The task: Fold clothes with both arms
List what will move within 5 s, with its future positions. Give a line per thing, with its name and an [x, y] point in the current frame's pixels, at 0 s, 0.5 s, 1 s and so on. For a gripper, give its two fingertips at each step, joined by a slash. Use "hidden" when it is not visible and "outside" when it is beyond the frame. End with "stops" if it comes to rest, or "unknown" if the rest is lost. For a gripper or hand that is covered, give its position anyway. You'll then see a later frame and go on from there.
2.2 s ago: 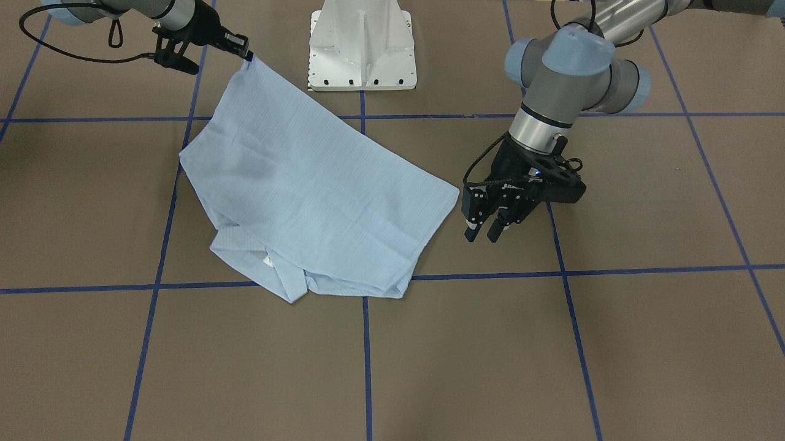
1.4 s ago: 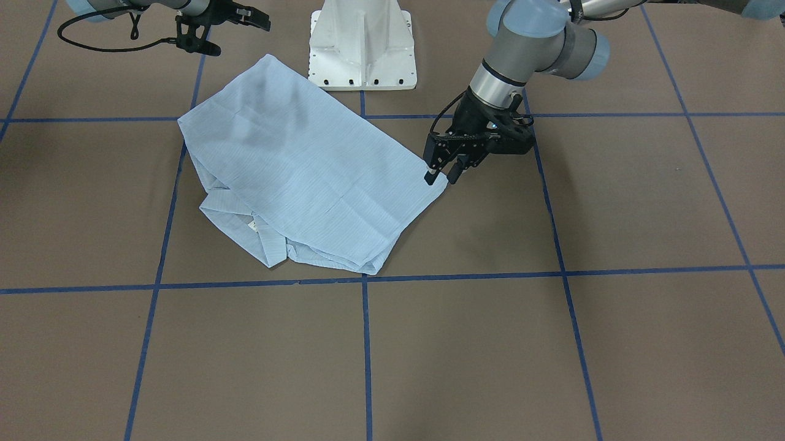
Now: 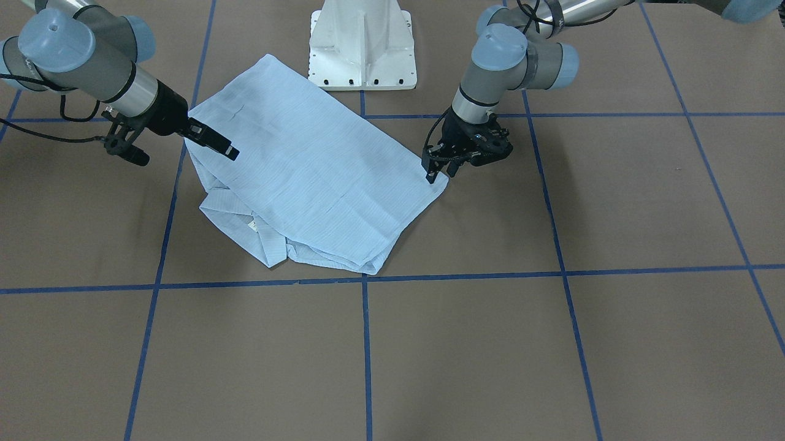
light blue shirt: [302, 175] [302, 175] [308, 177] [337, 199] [379, 239] [392, 252] stops
robot's left gripper: [449, 177]/[429, 182] [448, 178]/[432, 183] [447, 187]/[447, 187] [481, 254]/[481, 254] [500, 359]/[500, 359] [503, 359]/[493, 362] [505, 334]/[487, 338] [508, 332]/[489, 336] [509, 331]/[490, 334] stops
robot's right gripper: [236, 157]/[209, 145] [227, 168]/[200, 156] [233, 172]/[206, 161] [236, 174]/[209, 163] [242, 174]/[215, 164] [276, 171]/[247, 164] [325, 155]/[297, 147] [355, 140]/[328, 127] [355, 138]/[330, 125] [350, 141]/[329, 129] [343, 139]/[336, 136]

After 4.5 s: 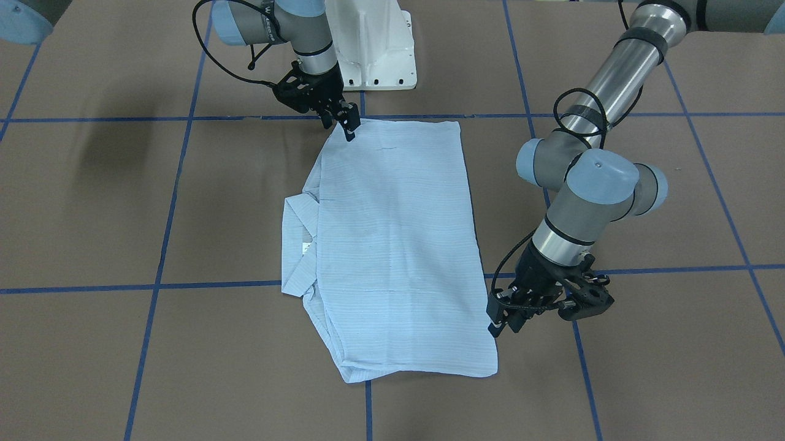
robot's left gripper: [512, 330]/[493, 334] [514, 329]/[494, 333] [514, 323]/[495, 327] [499, 276]/[481, 280] [471, 201]/[456, 203] [457, 156]/[442, 161] [470, 139]/[454, 145] [467, 129]/[451, 136] [464, 126]/[449, 134] [463, 125]/[447, 132] [459, 124]/[446, 129]

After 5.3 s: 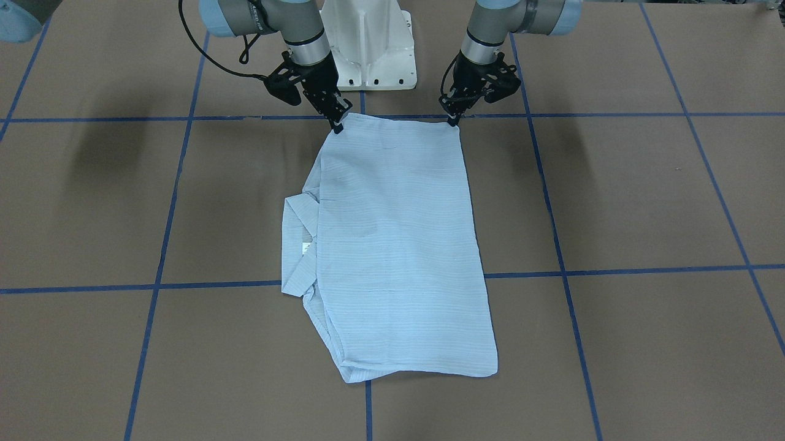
light blue shirt: [392, 252] [392, 250] [388, 241] [384, 228] [386, 251] [391, 264] [396, 276] [398, 286] [399, 294] [399, 300] [399, 303]
robot's left gripper: [453, 125]/[449, 127] [443, 120]/[442, 120] [430, 79]/[430, 79] [433, 77]/[433, 77] [451, 154]/[451, 154] [463, 226]/[463, 227] [484, 287]/[483, 287] [507, 317]/[507, 317] [501, 325]/[501, 325] [496, 335]/[496, 336] [499, 343]/[498, 343]
robot's right gripper: [338, 133]/[338, 133] [339, 132]/[339, 132] [321, 114]/[321, 114] [316, 114]/[316, 114] [316, 181]/[316, 181] [346, 255]/[346, 255] [357, 302]/[357, 302] [351, 327]/[351, 327] [347, 334]/[347, 334] [344, 341]/[344, 341] [342, 347]/[342, 347]

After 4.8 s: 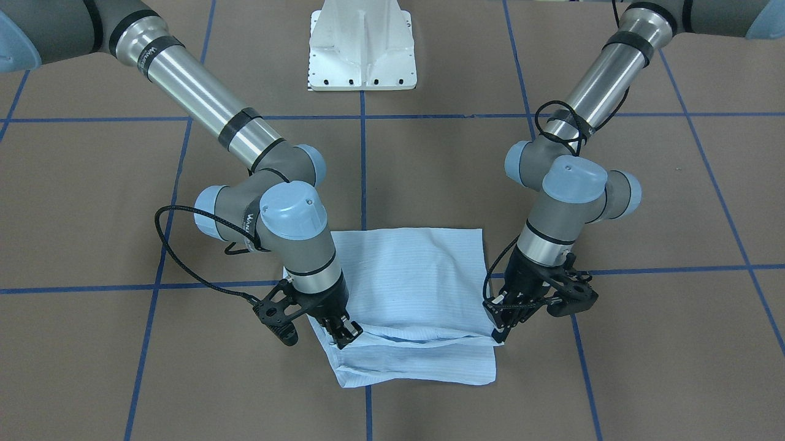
robot's left gripper: [498, 340]/[497, 340] [501, 347]/[500, 347] [522, 352]/[507, 356] [608, 377]/[589, 379] [726, 365]/[702, 362] outside outside outside outside/[778, 160] outside/[777, 160] outside/[764, 146]
robot's right gripper: [343, 345]/[343, 345] [344, 352]/[338, 347] [340, 372]/[308, 348] [269, 387]/[229, 366] [124, 383]/[71, 373] outside outside outside outside outside outside

